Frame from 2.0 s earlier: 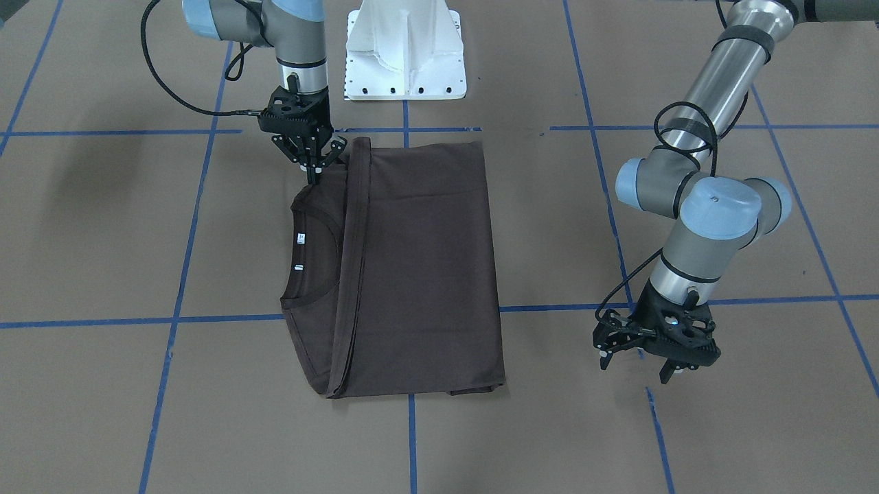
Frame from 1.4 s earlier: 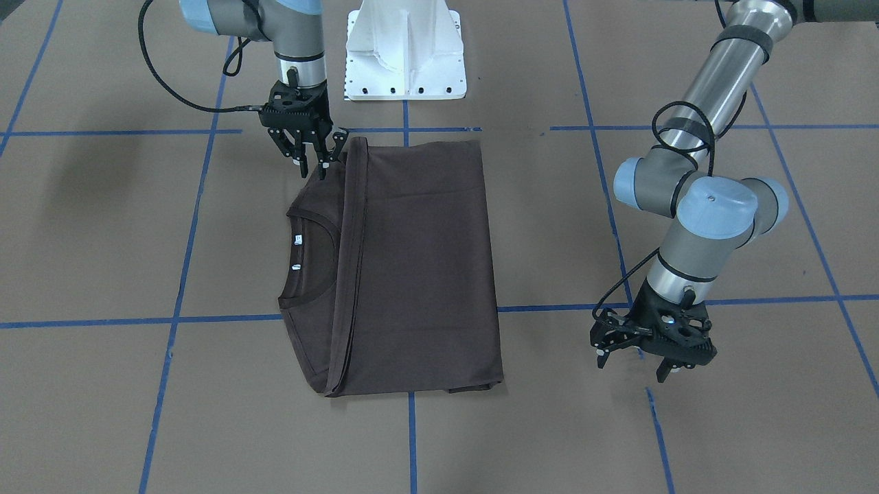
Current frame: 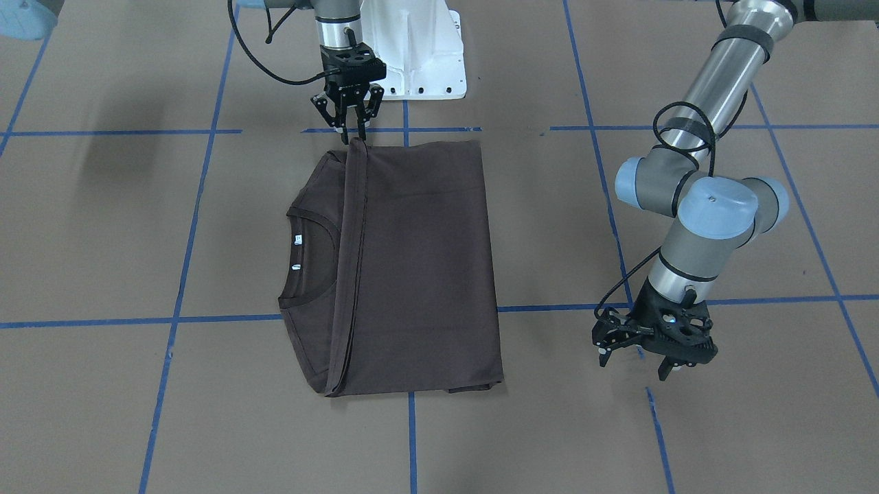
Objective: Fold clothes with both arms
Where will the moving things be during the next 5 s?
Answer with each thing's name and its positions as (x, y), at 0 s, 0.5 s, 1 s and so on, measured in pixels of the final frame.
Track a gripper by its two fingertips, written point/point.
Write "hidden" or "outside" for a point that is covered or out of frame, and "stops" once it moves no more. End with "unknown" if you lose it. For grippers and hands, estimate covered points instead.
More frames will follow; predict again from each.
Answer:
robot's left gripper: (658, 378)/(603, 365) (659, 376)/(605, 363) (659, 376)/(605, 363) (655, 374)/(601, 361) (654, 373)/(600, 361) (653, 373)/(600, 360) (622, 341)/(571, 329) (536, 226)/(495, 213) (486, 161)/(456, 156) (479, 152)/(461, 151) (483, 150)/(466, 150)
robot's right gripper: (363, 140)/(347, 144) (368, 140)/(359, 142) (364, 142)/(364, 142) (353, 142)/(353, 142) (333, 137)/(333, 137) (341, 126)/(327, 127) (341, 106)/(302, 113) (318, 109)/(280, 119) (309, 119)/(274, 126) stops

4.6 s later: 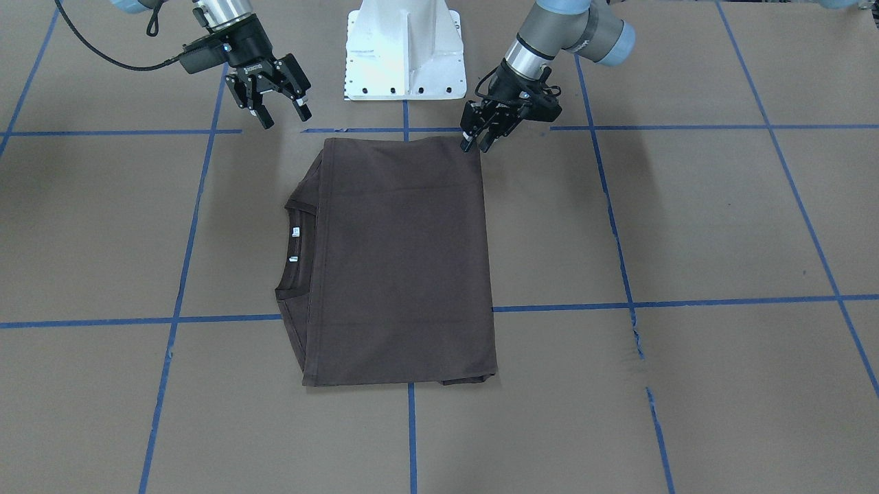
robot's left gripper: (480, 152)/(463, 151) (482, 150)/(465, 149) (478, 147)/(462, 146) (475, 145)/(462, 145) (471, 144)/(463, 144) (467, 143)/(466, 143) stops
robot's right gripper: (307, 121)/(273, 128) (306, 123)/(271, 130) (306, 124)/(271, 130) (305, 124)/(271, 131) (305, 125)/(270, 132) (309, 129)/(275, 134) (346, 146)/(311, 140) (342, 156)/(306, 145) (342, 155)/(309, 144) (344, 150)/(313, 141) (343, 151)/(317, 143)

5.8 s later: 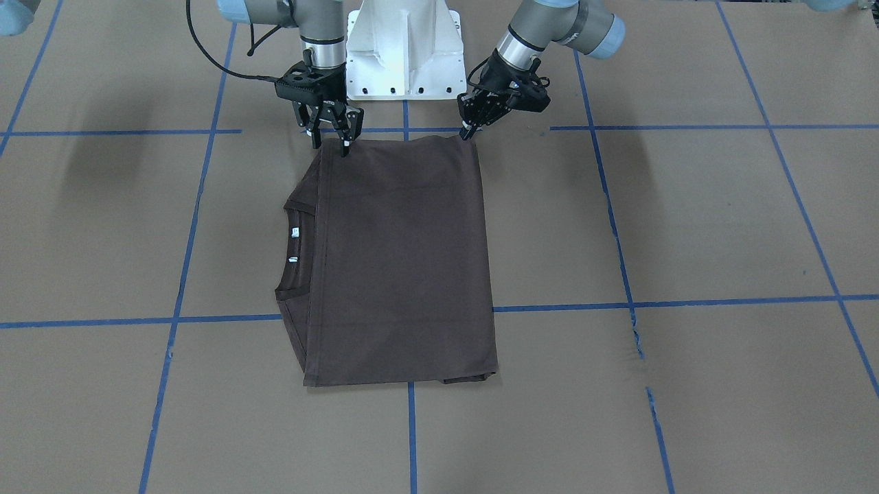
dark brown T-shirt: (393, 261) (393, 261) (394, 256) (397, 241) (400, 226) (404, 222) (407, 222) (411, 222) (411, 225) (410, 229) (409, 232)
robot's left gripper: (463, 140)/(462, 140) (463, 140)/(462, 140) (462, 140)/(461, 140) (461, 138)/(460, 138) (454, 100)/(453, 100) (461, 37)/(460, 36) (463, 71)/(462, 71) (480, 132)/(479, 132) (502, 194)/(501, 194) (502, 236)/(501, 236) (506, 247)/(505, 247)
robot's right gripper: (345, 155)/(319, 149) (344, 156)/(321, 150) (343, 157)/(324, 151) (334, 158)/(331, 157) (335, 138)/(333, 138) (325, 91)/(323, 91) (335, 121)/(333, 120) (344, 175)/(341, 174) (353, 222)/(350, 222) (359, 243)/(356, 242) (358, 252)/(355, 251)

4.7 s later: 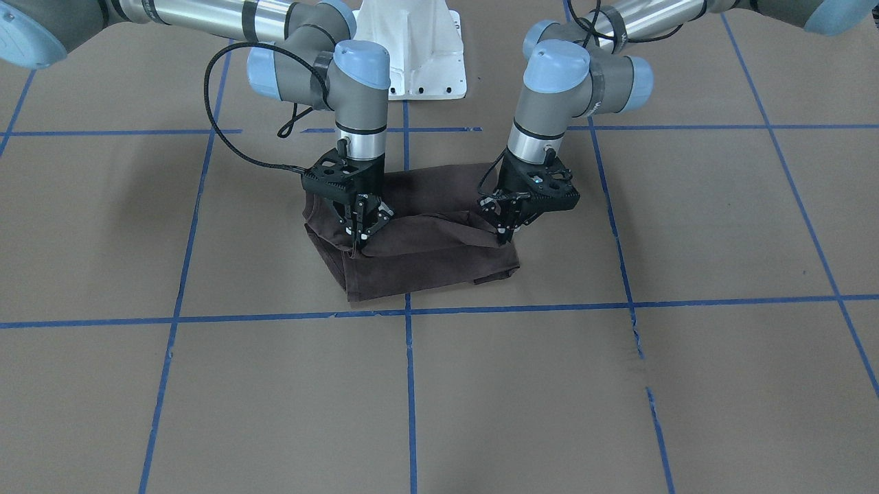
robot's left gripper: (503, 242)/(502, 242) (507, 248)/(506, 248) (509, 248)/(502, 249) (532, 244)/(493, 242) (538, 241)/(490, 238) (537, 241)/(490, 238) (534, 241)/(487, 238) (515, 252)/(470, 253) (522, 263)/(477, 266) (554, 286)/(507, 290) (577, 294)/(528, 295)
robot's right gripper: (360, 248)/(357, 247) (354, 256)/(351, 255) (360, 264)/(338, 257) (394, 251)/(348, 239) (394, 248)/(347, 240) (361, 281)/(313, 272) (311, 327)/(258, 315) (310, 319)/(253, 311) stops

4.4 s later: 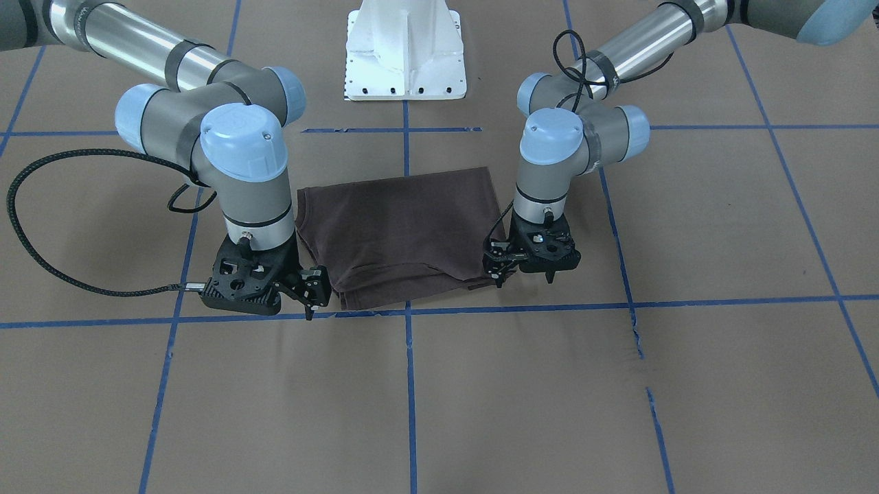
robot's left gripper: (547, 282)/(500, 286) (579, 295)/(530, 298) (552, 275)/(503, 275) (545, 267)/(498, 268) (555, 270)/(509, 271) (562, 272)/(516, 274) (573, 275)/(523, 273) (632, 218)/(573, 209) (788, 192)/(720, 176) outside/(827, 181) outside/(845, 169)
robot's right gripper: (308, 315)/(251, 307) (309, 314)/(251, 306) (311, 312)/(253, 305) (311, 312)/(253, 304) (312, 311)/(255, 303) (311, 309)/(254, 302) (310, 300)/(252, 294) (218, 239)/(148, 237) (8, 199)/outside outside outside

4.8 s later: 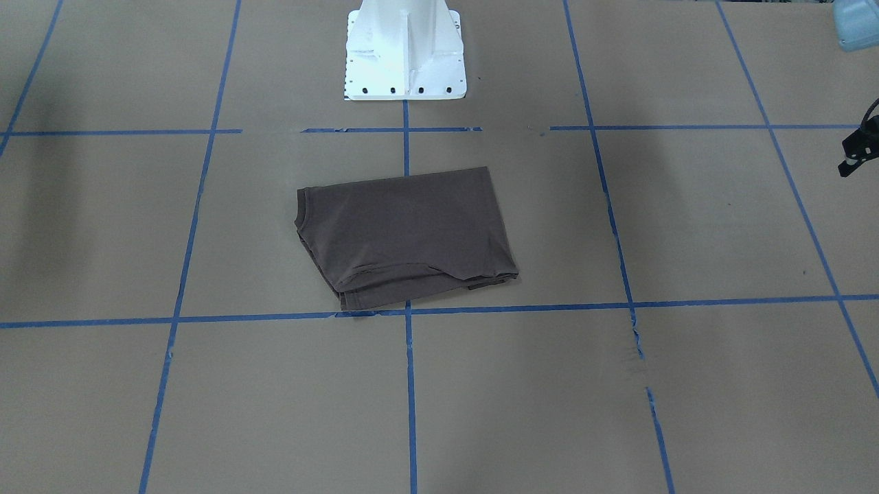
robot's left gripper: outside/(843, 174) outside/(866, 153) outside stops

